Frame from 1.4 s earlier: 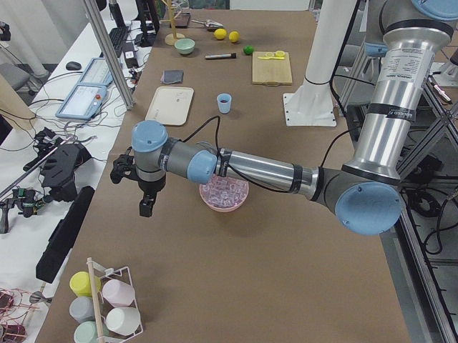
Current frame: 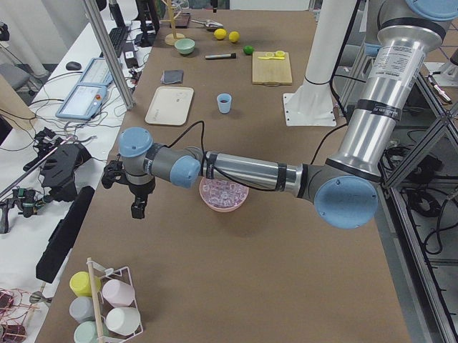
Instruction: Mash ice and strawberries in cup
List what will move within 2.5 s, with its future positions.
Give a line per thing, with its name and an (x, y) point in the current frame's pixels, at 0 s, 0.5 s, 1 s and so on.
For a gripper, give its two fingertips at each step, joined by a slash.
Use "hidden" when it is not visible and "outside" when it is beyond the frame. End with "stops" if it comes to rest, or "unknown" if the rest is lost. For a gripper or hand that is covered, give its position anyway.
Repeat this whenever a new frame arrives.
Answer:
robot's left gripper: (141, 217)/(149, 195) (141, 221)/(148, 199) (144, 226)/(150, 204) (146, 227)/(151, 205) (144, 226)/(149, 204) (147, 229)/(151, 206)

